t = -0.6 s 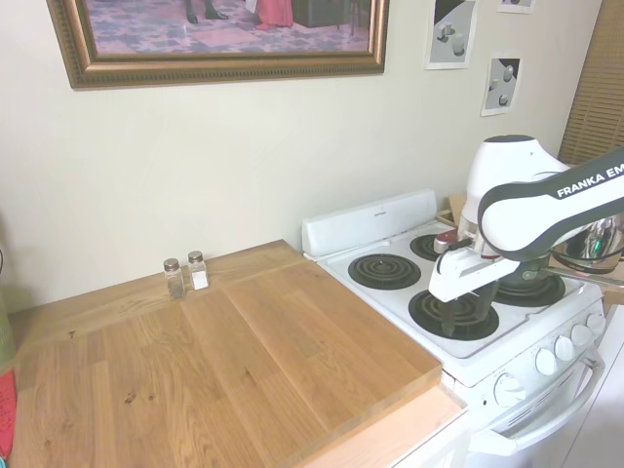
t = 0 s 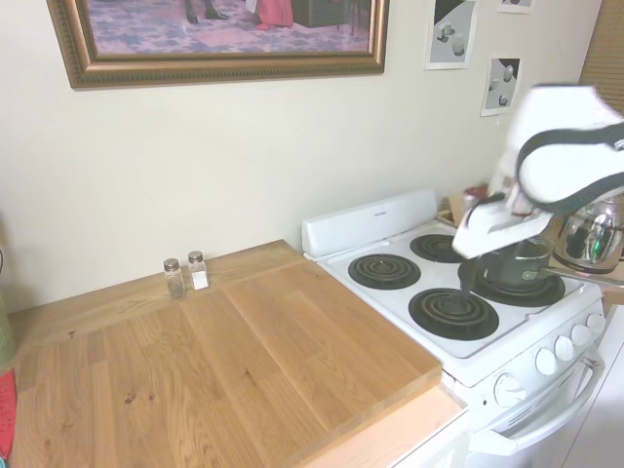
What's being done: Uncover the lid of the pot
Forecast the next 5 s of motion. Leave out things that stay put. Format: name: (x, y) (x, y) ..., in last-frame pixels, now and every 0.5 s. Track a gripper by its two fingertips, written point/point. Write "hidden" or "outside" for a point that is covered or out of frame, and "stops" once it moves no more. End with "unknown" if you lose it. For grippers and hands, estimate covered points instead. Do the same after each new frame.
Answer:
glass pot lid: (515, 243) (515, 243) (515, 243) (515, 243) (515, 243) (515, 242) (523, 238) (526, 233) (477, 235) (402, 268) (351, 300)
robot gripper: (465, 295)/(497, 282) (485, 268)/(513, 257) (504, 240)/(529, 232) (519, 219)/(539, 214) (517, 227)/(530, 224) (515, 234)/(522, 232) (522, 228)/(528, 226) (524, 222)/(530, 221) (474, 223)/(480, 220) (397, 255)/(403, 252) (346, 288)/(352, 285)

